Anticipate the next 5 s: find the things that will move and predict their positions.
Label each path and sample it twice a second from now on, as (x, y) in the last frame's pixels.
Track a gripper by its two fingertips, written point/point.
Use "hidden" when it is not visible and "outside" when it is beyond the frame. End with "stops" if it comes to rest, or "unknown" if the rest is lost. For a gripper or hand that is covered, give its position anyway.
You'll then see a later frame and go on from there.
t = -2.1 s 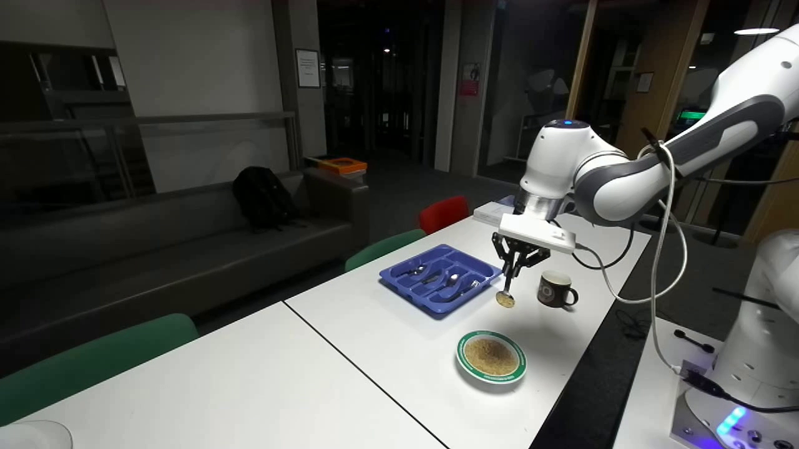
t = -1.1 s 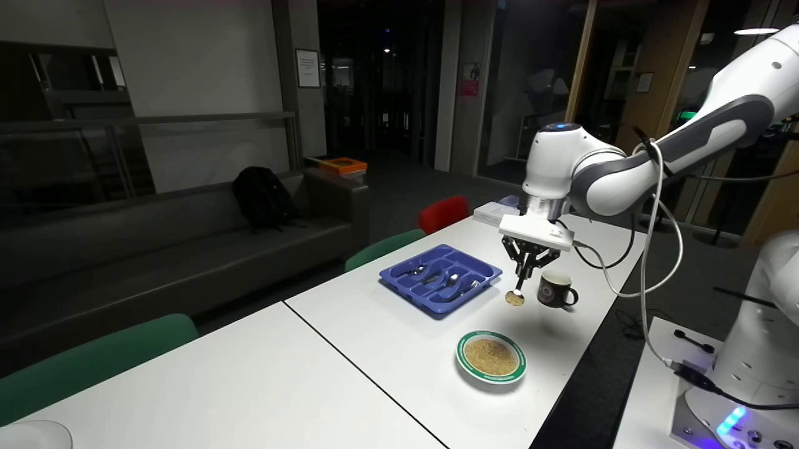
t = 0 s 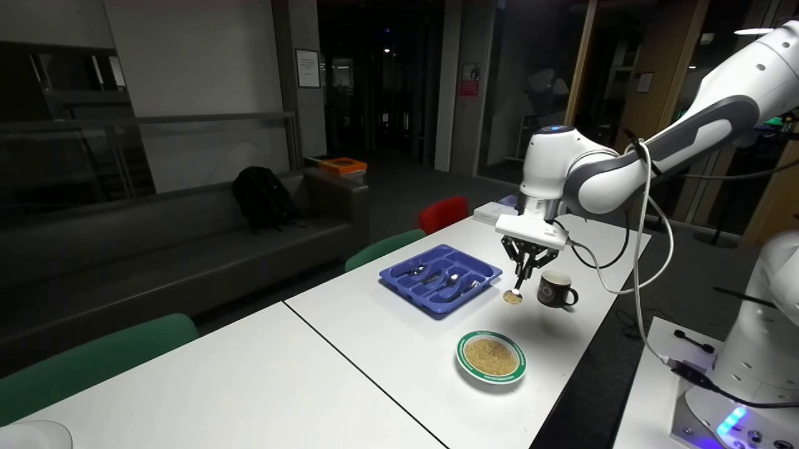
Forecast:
metal spoon: (517, 284) (516, 284) (515, 284) (513, 286) (507, 292) (508, 305) (501, 308) (496, 307) (493, 302) (490, 299) (487, 297)
gripper: (523, 277)/(519, 275) (524, 272)/(519, 270) (522, 273)/(518, 271) (520, 278)/(516, 276) (514, 283)/(509, 282) (514, 295)/(509, 294) (505, 297)/(501, 296) (501, 295)/(496, 293) (497, 291)/(492, 289) (494, 288)/(490, 286) (492, 285)/(487, 284)

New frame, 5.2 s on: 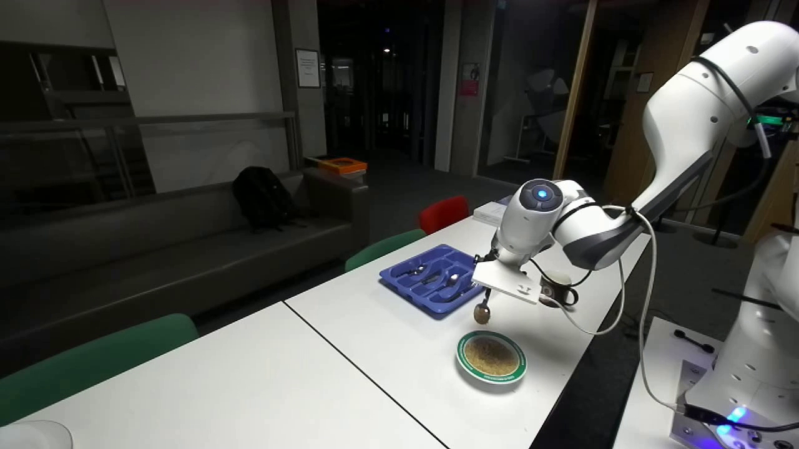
metal spoon: (486, 296) (485, 298) (485, 298) (487, 293) (489, 288) (490, 284) (492, 280) (494, 275) stops
gripper: (490, 285)/(486, 283) (488, 288)/(484, 287) (488, 287)/(483, 286) (489, 283)/(485, 281) (491, 278)/(487, 277) (491, 276)/(487, 274) (492, 270)/(488, 269) (495, 265)/(491, 264) (497, 261)/(492, 260) (496, 272)/(491, 270) (501, 277)/(497, 274)

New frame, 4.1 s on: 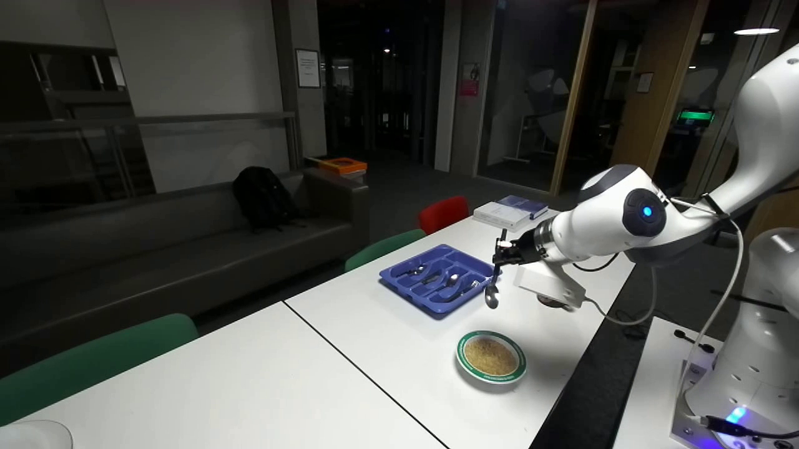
metal spoon: (494, 272) (495, 273) (496, 275) (486, 271) (458, 274) (442, 268) (437, 262) (439, 265) (440, 268) stops
gripper: (497, 262)/(493, 260) (496, 274)/(492, 272) (502, 274)/(498, 271) (492, 265)/(488, 262) (465, 272)/(461, 270) (448, 266)/(444, 264) (443, 259)/(440, 257) (443, 263)/(440, 260) (444, 267)/(441, 265) stops

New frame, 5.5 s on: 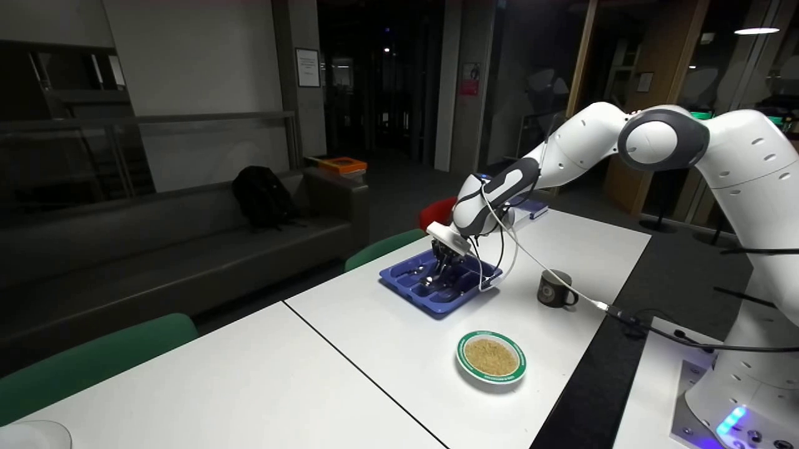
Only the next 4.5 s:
gripper: (441, 272)/(438, 270) (438, 274)/(435, 272) (439, 275)/(437, 273) (441, 275)/(438, 273) (441, 277)/(439, 275) (443, 283)/(441, 281) (447, 287)/(439, 280) (444, 279)/(425, 264) (460, 266)/(441, 250) (497, 272)/(473, 258)

